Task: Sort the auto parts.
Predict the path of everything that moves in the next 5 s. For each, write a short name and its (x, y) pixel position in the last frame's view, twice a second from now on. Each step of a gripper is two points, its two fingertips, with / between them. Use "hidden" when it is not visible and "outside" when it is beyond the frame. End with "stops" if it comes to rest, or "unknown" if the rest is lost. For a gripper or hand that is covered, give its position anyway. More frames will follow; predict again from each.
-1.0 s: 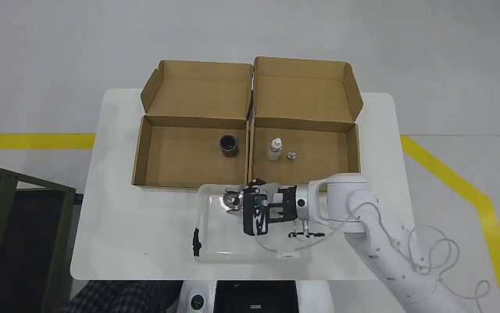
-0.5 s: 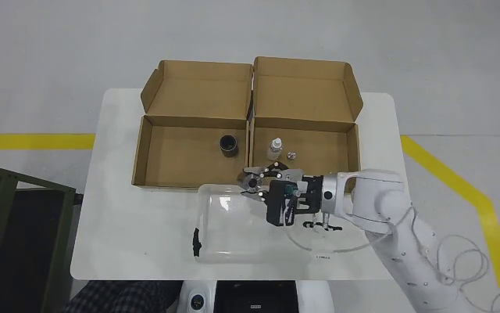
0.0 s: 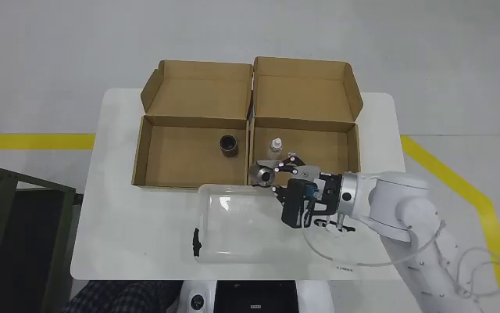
silver metal bushing: (262, 174) (259, 173) (237, 165) (226, 166) hidden hidden hidden hidden hidden hidden (227, 169)
robot's right gripper: (254, 182)/(257, 164) (251, 180)/(254, 163) (231, 173)/(233, 156) (219, 172)/(219, 157) (218, 172)/(217, 158) (221, 170)/(221, 157) (223, 171)/(222, 158) (224, 173)/(223, 160) (225, 174)/(224, 161) (224, 177)/(223, 160) (218, 171)/(216, 151)

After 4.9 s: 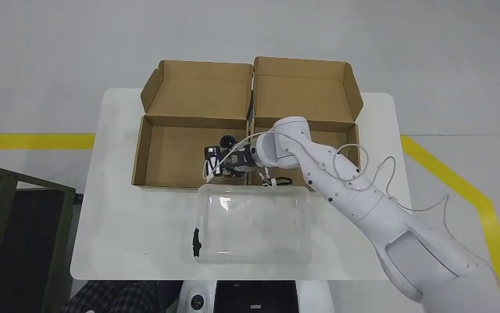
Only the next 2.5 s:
robot's right gripper: (220, 173)/(218, 154) (213, 162)/(212, 141) (244, 166)/(250, 137) (277, 187)/(301, 131) (309, 197)/(346, 149) (339, 207)/(389, 168)

